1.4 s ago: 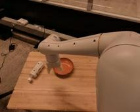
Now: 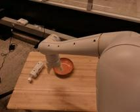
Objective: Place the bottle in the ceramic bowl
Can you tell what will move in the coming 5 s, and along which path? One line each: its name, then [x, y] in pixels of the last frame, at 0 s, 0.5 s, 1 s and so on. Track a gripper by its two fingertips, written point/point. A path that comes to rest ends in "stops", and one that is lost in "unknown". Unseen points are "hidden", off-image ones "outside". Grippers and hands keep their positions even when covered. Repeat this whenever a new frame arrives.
white plastic bottle: [36, 71] [36, 71] [36, 71] [36, 71] [36, 71] [36, 71] [36, 71] [35, 71] [38, 70] [39, 69] [40, 69]
robot's right gripper: [50, 74]/[63, 72] [48, 74]/[62, 72] [46, 74]/[59, 71] [41, 74]/[54, 71] [35, 73]/[47, 70] [30, 74]/[43, 71] [27, 76]/[39, 72] [26, 76]/[38, 72] [33, 75]/[45, 72] [37, 74]/[49, 72] [35, 73]/[46, 71]

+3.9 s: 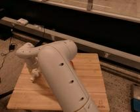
white plastic bottle: [37, 70] [39, 69] [40, 69] [41, 68] [40, 68] [39, 68] [39, 68] [40, 67] [48, 62] [55, 58] [59, 58]
robot's right gripper: [32, 75]/[43, 72] [37, 74]/[49, 72] [35, 73]/[47, 71] [33, 72]/[45, 70] [34, 72]/[45, 70] [35, 71]/[46, 69] [38, 72]/[45, 71] [42, 71]/[43, 71] [48, 65]/[49, 65] [57, 60]/[58, 60] [59, 61]/[63, 61]

